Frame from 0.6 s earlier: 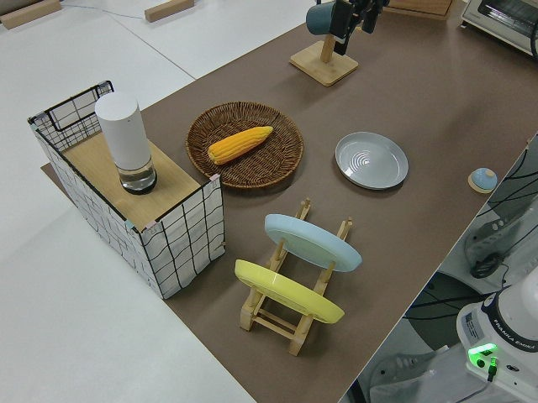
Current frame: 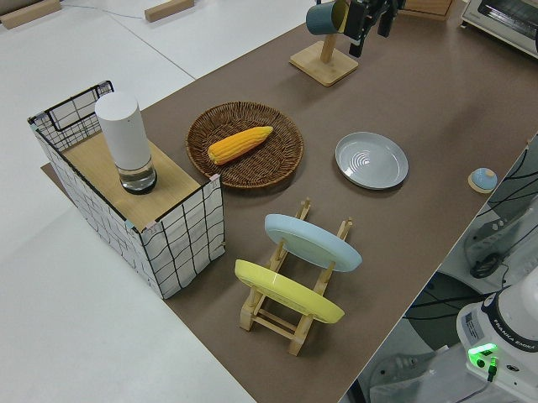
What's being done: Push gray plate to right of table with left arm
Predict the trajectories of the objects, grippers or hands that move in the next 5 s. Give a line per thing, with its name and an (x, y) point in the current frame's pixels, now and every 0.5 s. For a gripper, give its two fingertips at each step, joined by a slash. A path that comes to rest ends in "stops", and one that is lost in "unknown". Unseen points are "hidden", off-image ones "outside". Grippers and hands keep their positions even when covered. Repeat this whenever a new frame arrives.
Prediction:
gray plate: (372, 160) (372, 160) (372, 160) (372, 160) (372, 160) (372, 160) (372, 160) (372, 160) (372, 160) (381, 154) (394, 146)
black robot gripper: (354, 55)/(382, 35) (349, 82)/(376, 62) (345, 109)/(369, 88) (341, 137)/(363, 116) (338, 170)/(357, 149) (343, 185)/(361, 165) (349, 194)/(363, 175) (354, 191)/(364, 179) (360, 189)/(365, 182) (372, 180)/(375, 176) (386, 170)/(388, 166)

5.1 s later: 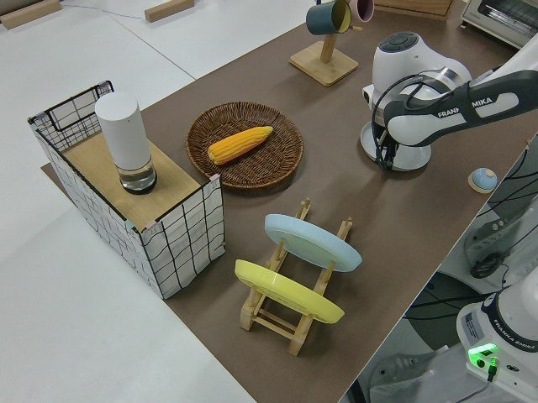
gray plate: (396, 144) (417, 129) (431, 119) (440, 112) (450, 104) (453, 98) (454, 92) stops
black robot gripper: (388, 169)/(390, 165) (413, 153)/(415, 149) (428, 143)/(431, 139) (438, 135)/(441, 131) (449, 127)/(451, 124) (452, 121)/(455, 118) (454, 116)/(456, 112) (445, 109)/(449, 104) (435, 102)/(440, 95) (406, 85)/(417, 73) (376, 69)/(394, 51)

